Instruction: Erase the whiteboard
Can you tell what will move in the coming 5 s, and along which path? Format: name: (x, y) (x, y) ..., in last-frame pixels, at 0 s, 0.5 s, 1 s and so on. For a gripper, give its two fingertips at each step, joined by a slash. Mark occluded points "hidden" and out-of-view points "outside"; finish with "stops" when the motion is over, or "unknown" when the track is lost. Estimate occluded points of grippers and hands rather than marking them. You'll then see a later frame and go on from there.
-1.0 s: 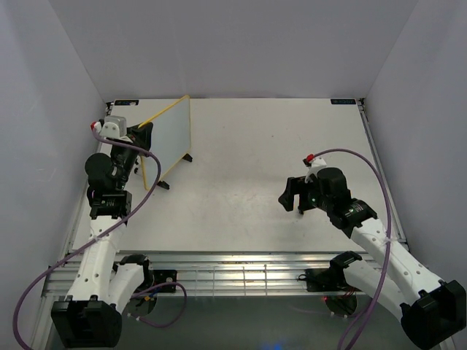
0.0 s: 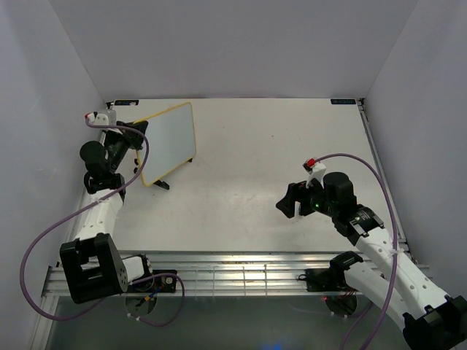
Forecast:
yellow-framed whiteboard: (166, 141) (163, 137) (161, 134) (161, 139) (162, 140) (166, 142) (163, 144) (159, 144) (156, 145) (154, 146) (150, 148)
robot's left gripper: (144, 120)/(145, 120) (141, 113)/(142, 113) (139, 113)/(139, 113) (137, 121)/(138, 121) (137, 124)/(137, 124) (141, 133)/(143, 134) (134, 145)/(137, 147) (127, 147)/(132, 148) (124, 149)/(129, 150) (122, 149)/(129, 151) (113, 158)/(134, 161)
robot's right gripper: (277, 204)/(294, 197) (275, 205)/(292, 199) (275, 205)/(291, 198) (274, 207)/(290, 199) (273, 208)/(288, 199) (272, 209)/(286, 200) stops

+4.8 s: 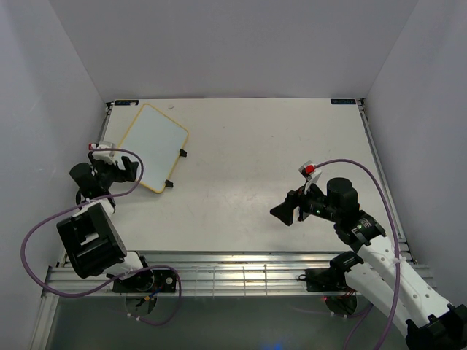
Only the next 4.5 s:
robot's left gripper: (116, 158)/(136, 162) (101, 153)/(123, 150) (112, 146)/(130, 139) (154, 174)/(174, 176) (158, 175)/(177, 181) (138, 179)/(161, 176) (118, 181)/(146, 178) (111, 187)/(139, 181) stops
robot's right gripper: (270, 210)/(284, 199) (271, 209)/(285, 198) (281, 203)/(302, 200) (286, 205)/(309, 206) (278, 203)/(298, 203) (287, 198)/(308, 196) (319, 183)/(348, 183) (344, 193)/(375, 195) (349, 195)/(381, 197) (352, 198)/(384, 199)

